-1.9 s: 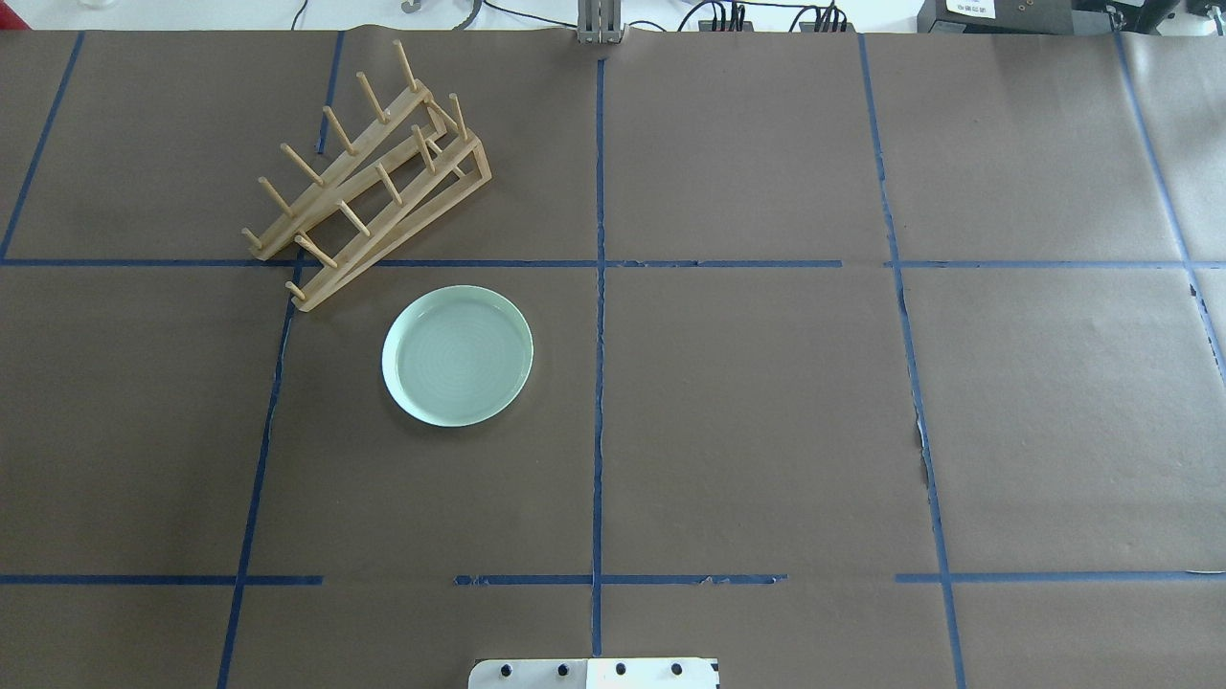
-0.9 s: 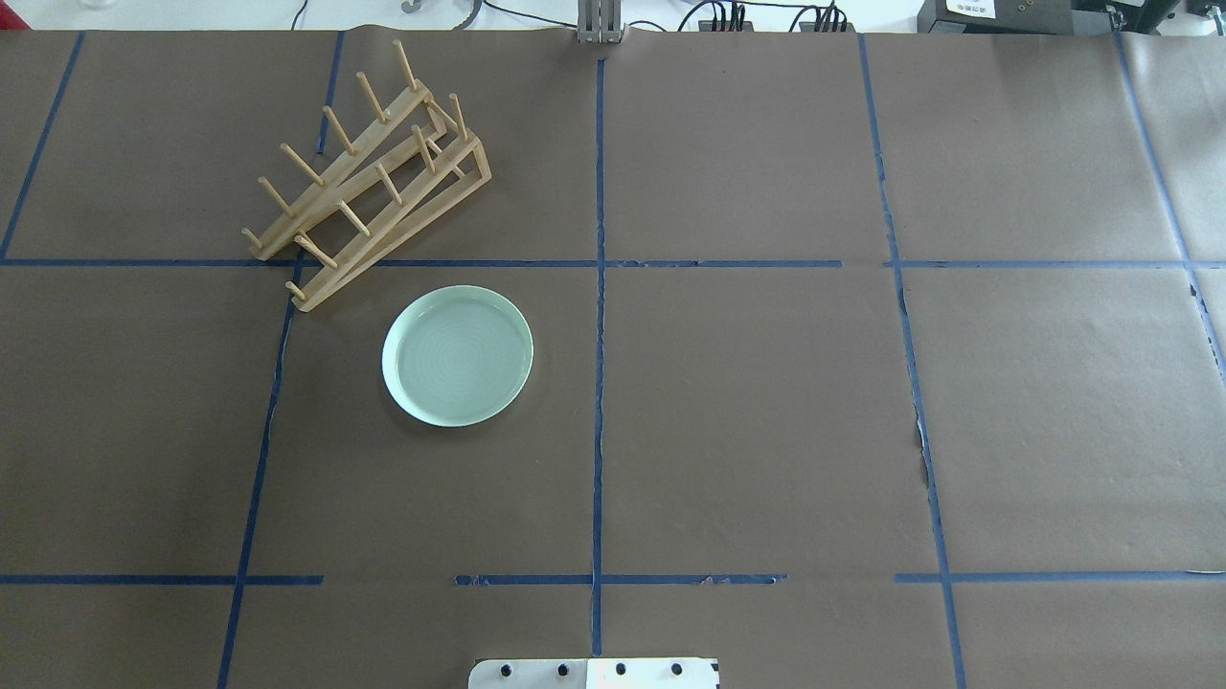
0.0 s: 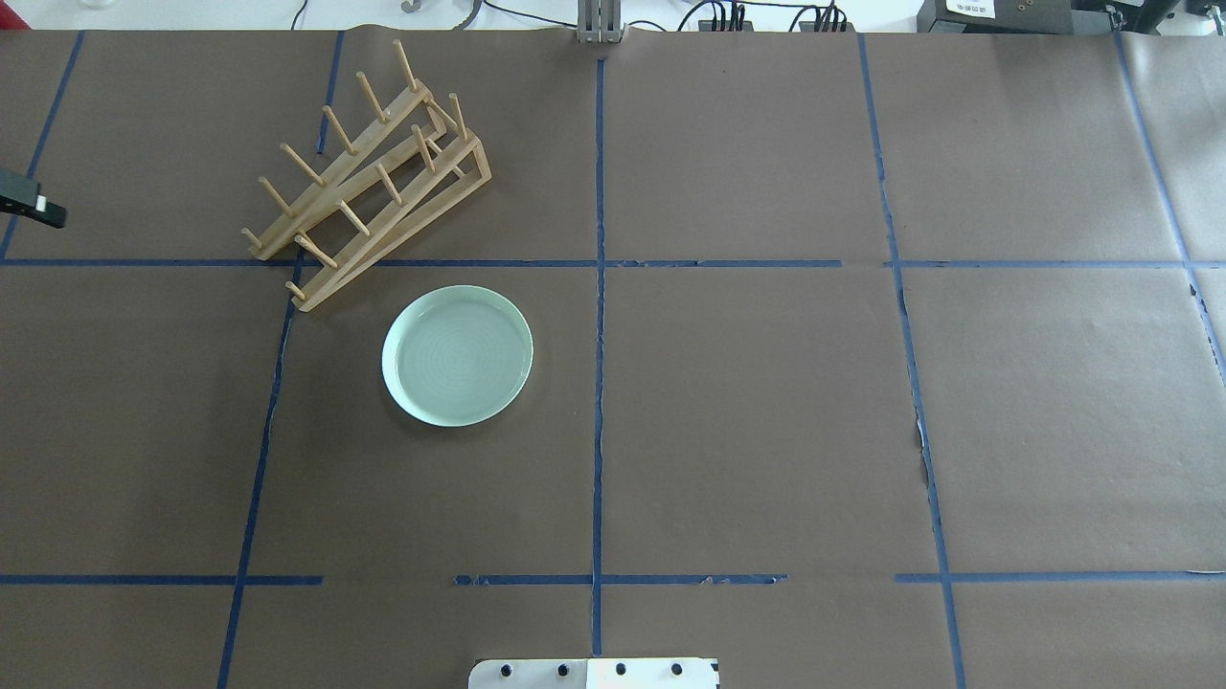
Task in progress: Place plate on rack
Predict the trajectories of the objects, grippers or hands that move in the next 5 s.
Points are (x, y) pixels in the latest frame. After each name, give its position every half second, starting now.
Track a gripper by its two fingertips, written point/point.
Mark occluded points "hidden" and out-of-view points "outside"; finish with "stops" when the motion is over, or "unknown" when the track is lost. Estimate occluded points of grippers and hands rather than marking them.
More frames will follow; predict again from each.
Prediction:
pale green plate: (458, 356) (458, 356) (458, 356) (458, 356) (458, 356) (458, 356) (461, 354) (469, 349) (496, 235) (496, 133) (446, 59)
robot's left gripper: (63, 223)/(129, 211) (287, 229)/(358, 204) (436, 266)/(507, 251) (483, 316)/(549, 311) (498, 342)/(557, 341) (505, 356)/(551, 356) (523, 358)/(530, 358) (545, 332)/(549, 332) (561, 212)/(563, 211) (501, 46)/(502, 44) outside

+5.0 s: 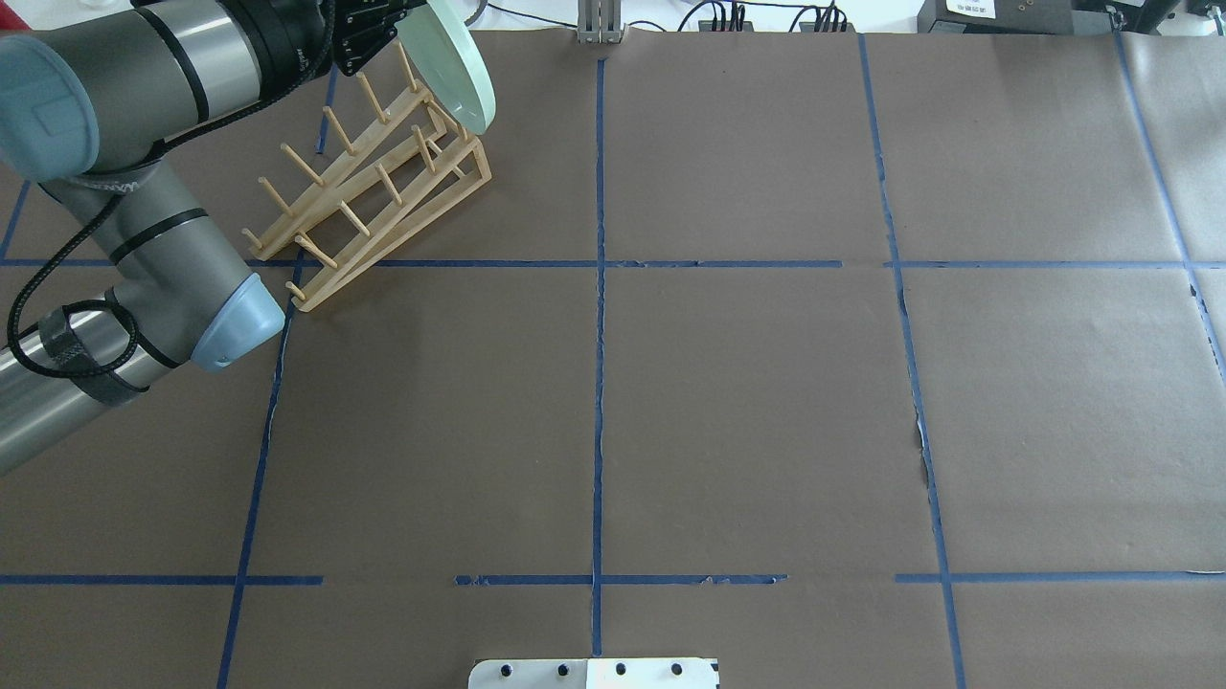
pale green plate: (446, 59) (404, 36) (382, 30) (368, 27) (374, 28) (384, 40) (399, 66) (408, 83) stops
robot's left gripper: outside outside outside outside outside outside (388, 5)/(389, 4) (403, 33)/(404, 32) (405, 42)/(406, 39) (394, 53)/(407, 20) (307, 27)/outside

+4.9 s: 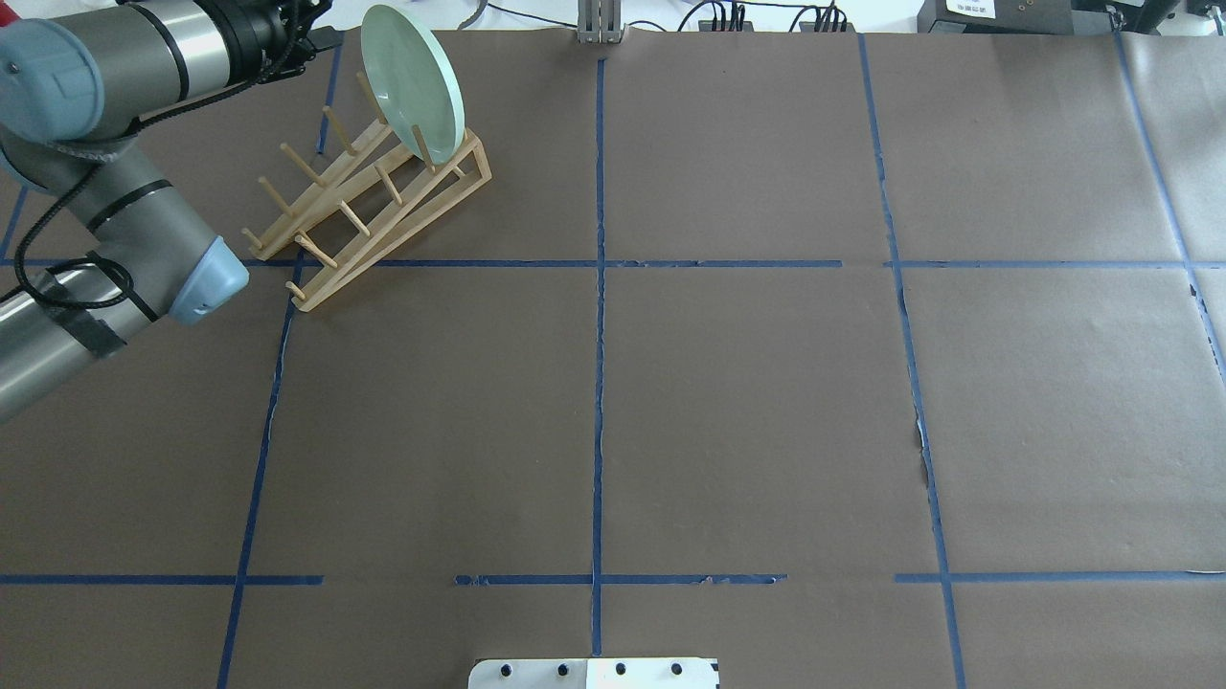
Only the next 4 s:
robot's left gripper: (341, 34)/outside (135, 25)/(205, 10) outside outside outside outside outside stops

